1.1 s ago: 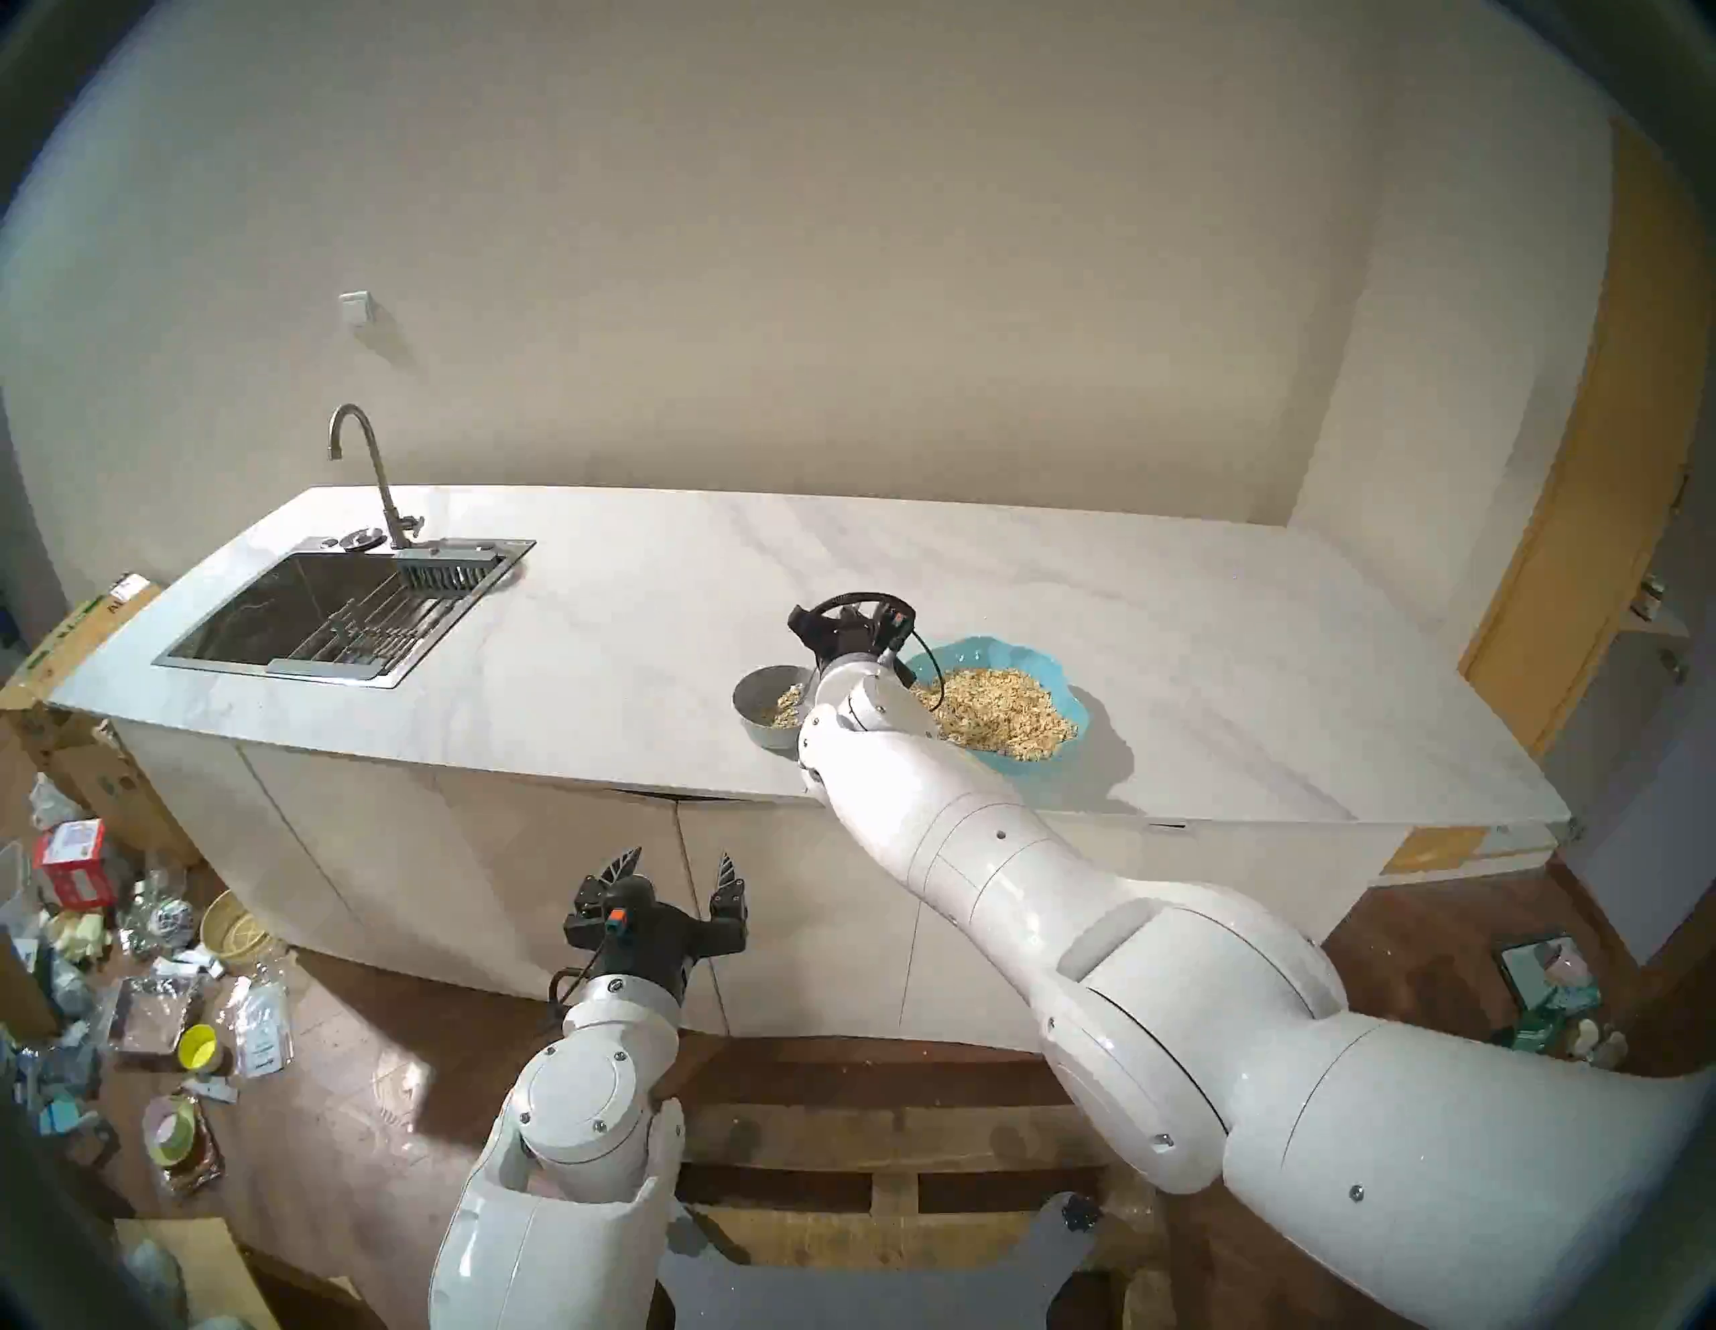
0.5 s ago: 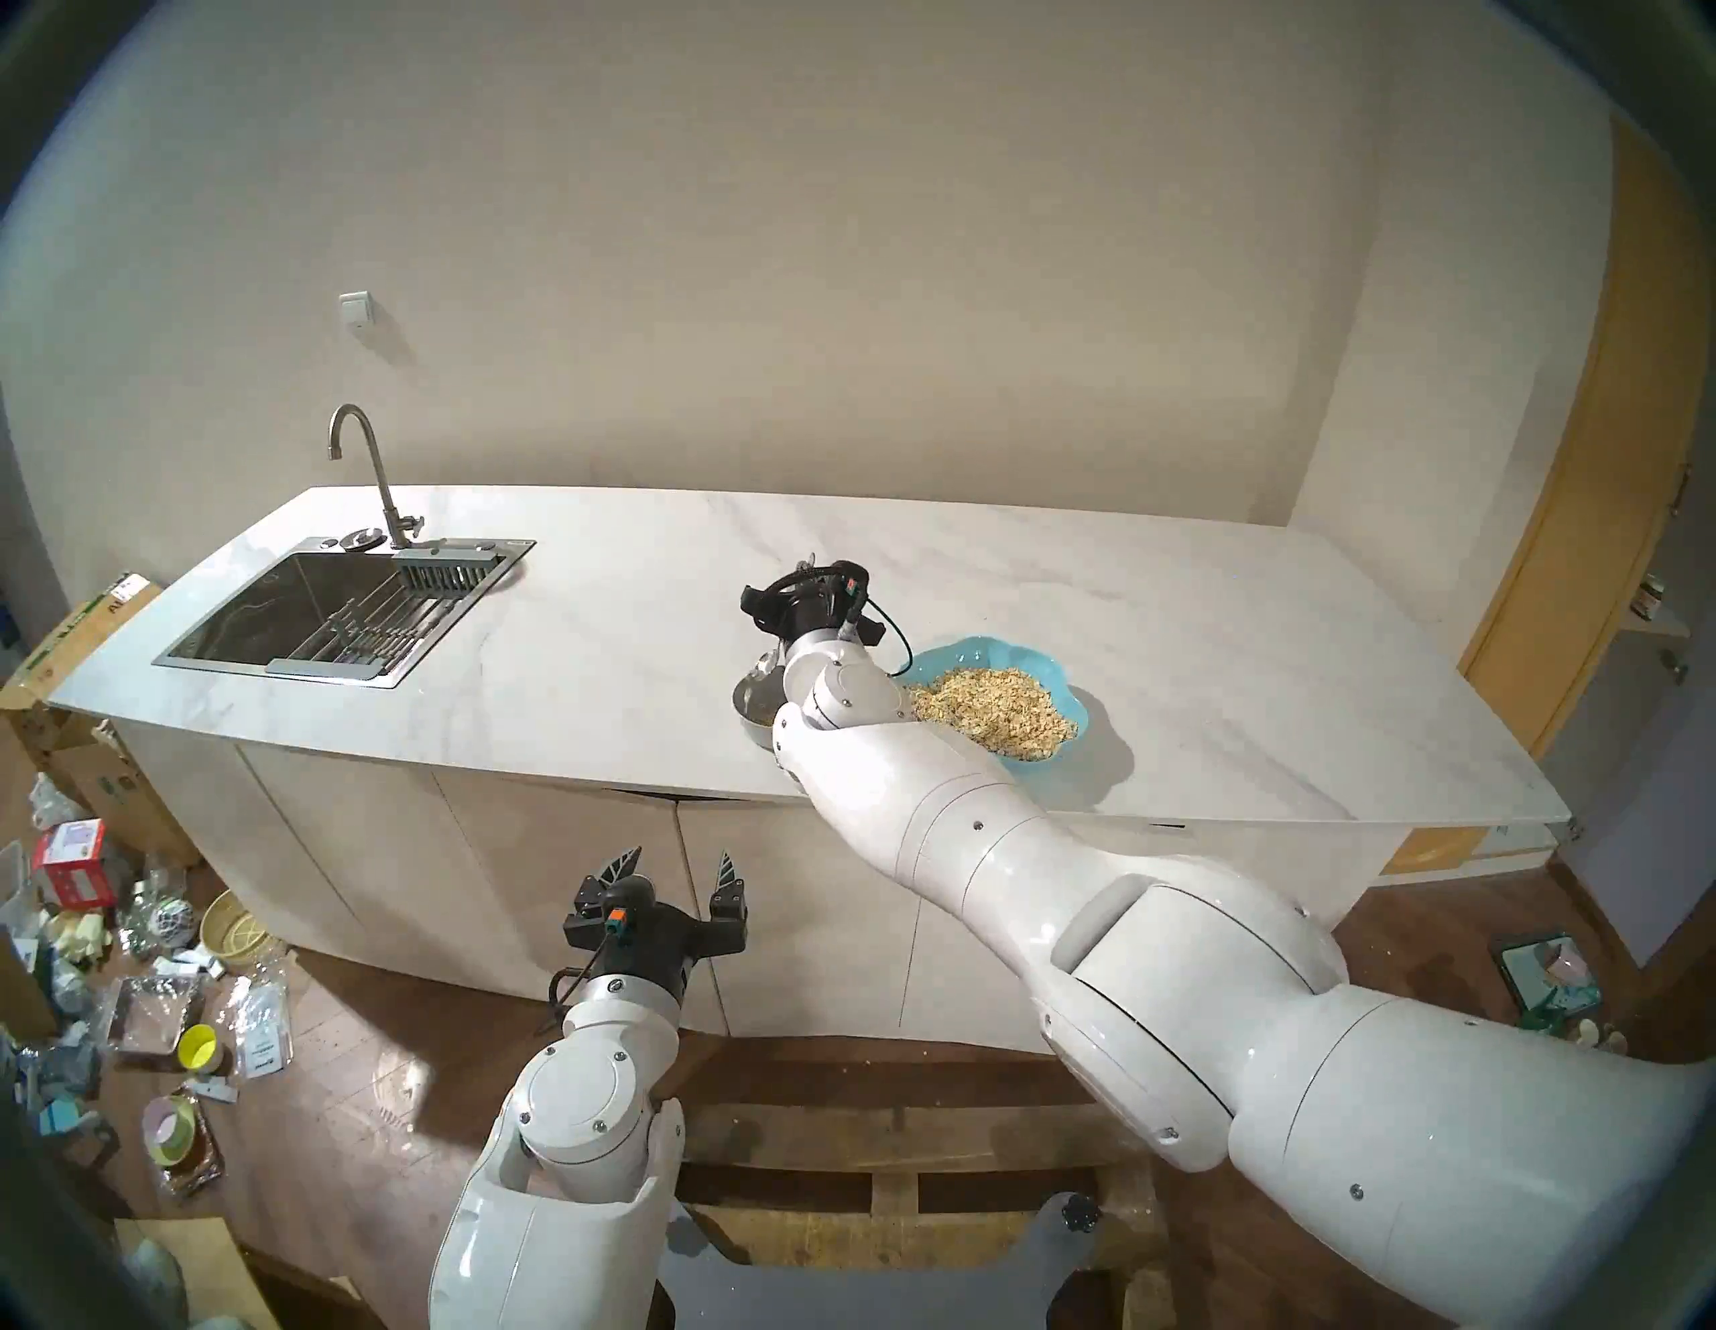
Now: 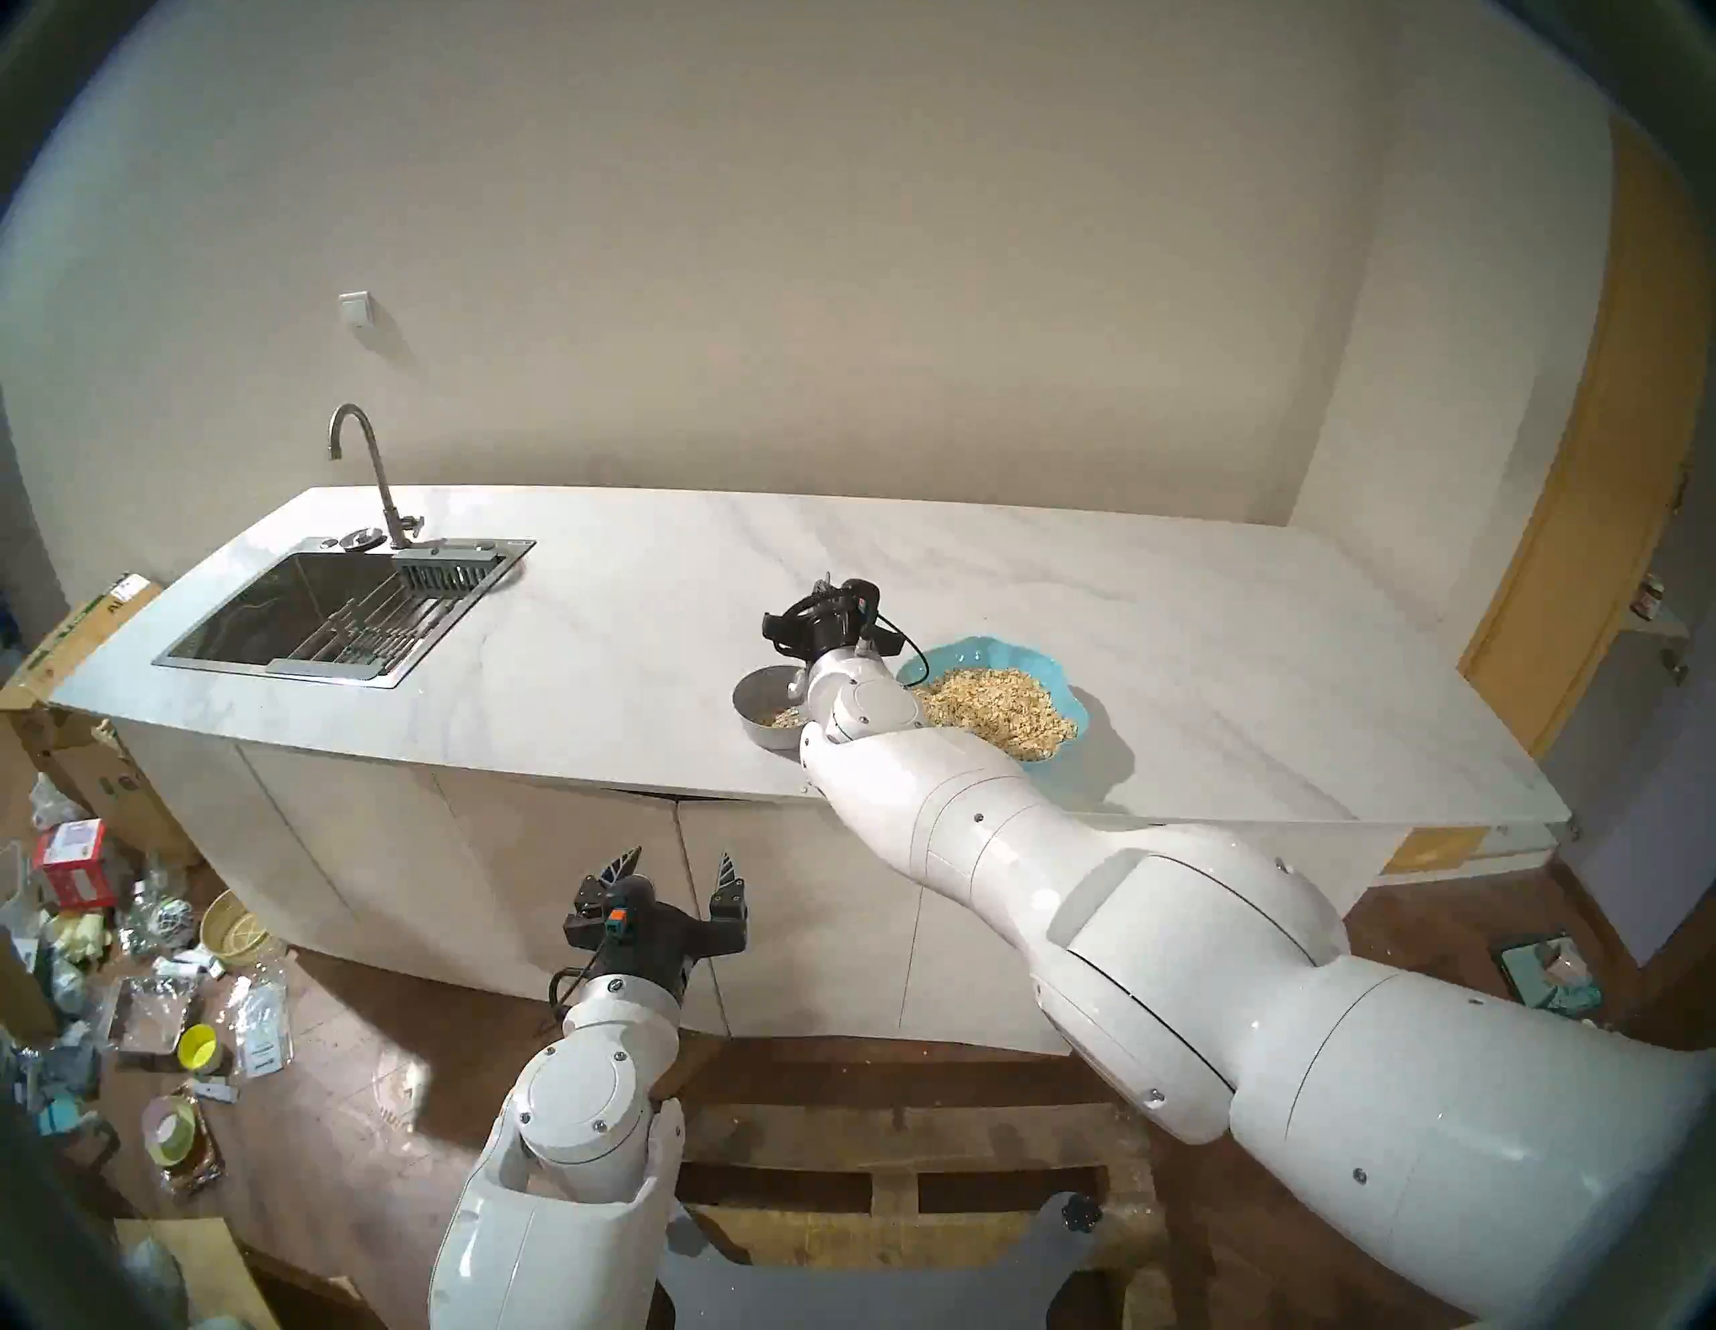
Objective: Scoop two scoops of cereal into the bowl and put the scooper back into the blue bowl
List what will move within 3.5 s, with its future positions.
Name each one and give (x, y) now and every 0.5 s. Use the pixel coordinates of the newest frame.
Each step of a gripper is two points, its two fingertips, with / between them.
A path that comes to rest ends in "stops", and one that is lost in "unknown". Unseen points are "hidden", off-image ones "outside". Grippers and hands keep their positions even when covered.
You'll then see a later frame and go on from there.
metal scooper spoon: (807, 660) (904, 630) (1019, 635) (1029, 700) stops
robot's right gripper: (815, 592)/(812, 592) (941, 530)/(938, 529) (1062, 566)/(1060, 565) (1058, 646)/(1056, 645) (1083, 642)/(1026, 614) (1122, 553)/(1048, 544) (1157, 604)/(1074, 608) (1194, 640)/(1110, 636)

